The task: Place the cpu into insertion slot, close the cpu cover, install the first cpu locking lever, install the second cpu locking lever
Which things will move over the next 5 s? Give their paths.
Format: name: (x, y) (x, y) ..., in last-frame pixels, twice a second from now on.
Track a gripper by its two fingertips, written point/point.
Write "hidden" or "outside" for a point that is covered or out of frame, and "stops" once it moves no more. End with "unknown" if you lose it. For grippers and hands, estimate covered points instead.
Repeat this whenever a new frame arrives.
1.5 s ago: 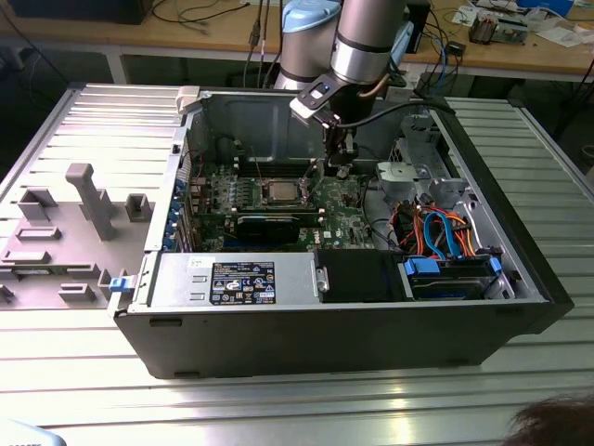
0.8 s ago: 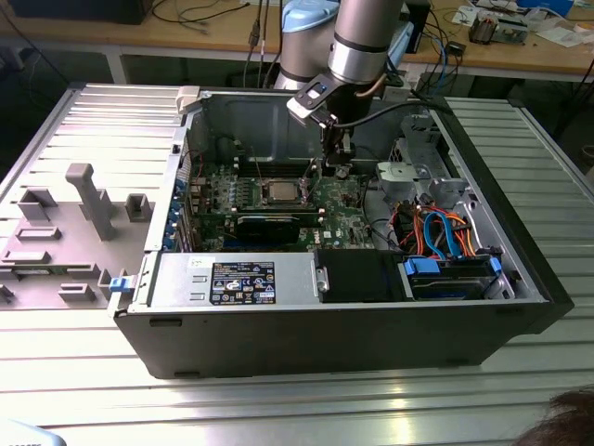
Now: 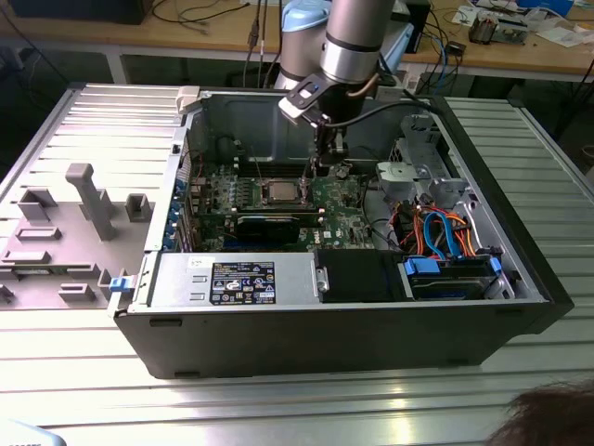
metal cpu cover: (306, 177) (300, 180) (295, 183) (289, 187) (284, 190) stops
gripper: (320, 175)/(320, 175) (316, 175)/(316, 174) (313, 175)/(313, 174) (311, 175)/(311, 174) (309, 175)/(309, 174) (307, 175)/(307, 175) (306, 175)/(305, 175) (304, 175)/(304, 175) (302, 175)/(302, 175) (299, 175)/(299, 175) (296, 175)/(296, 175)

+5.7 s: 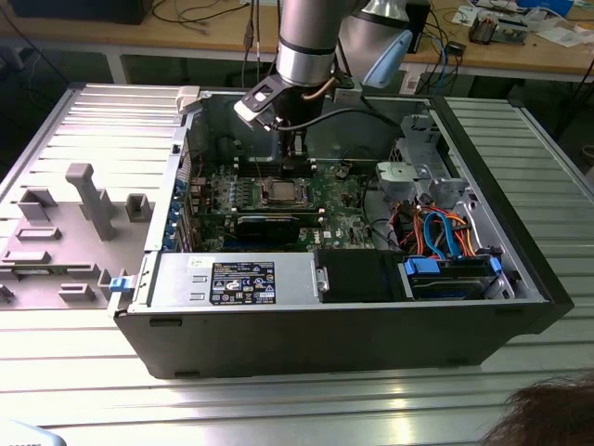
gripper: (286, 177)/(286, 177) (285, 178)/(285, 178) (284, 179)/(284, 179) (283, 180)/(283, 180) (281, 183)/(281, 183) (276, 187)/(276, 187) (274, 191)/(274, 191) (274, 192)/(274, 191) (277, 192)/(277, 191) (280, 191)/(280, 191) (281, 189)/(281, 189)

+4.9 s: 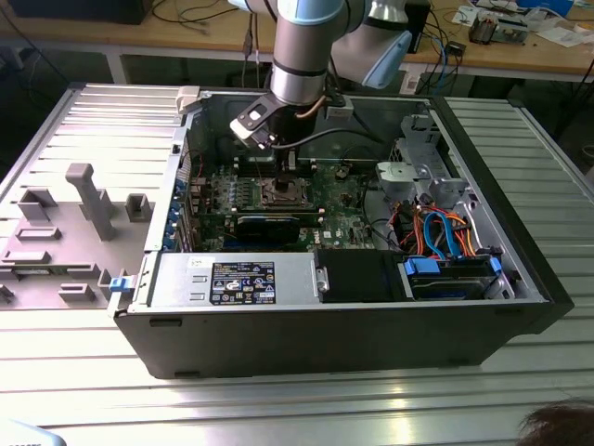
gripper: (281, 189)/(281, 189) (281, 188)/(281, 188) (281, 188)/(281, 188) (281, 188)/(281, 187) (281, 187)/(281, 186) (281, 185)/(281, 185) (282, 184)/(281, 184) (282, 182)/(282, 181) (282, 178)/(282, 178) (282, 178)/(282, 177) (287, 178)/(287, 178)

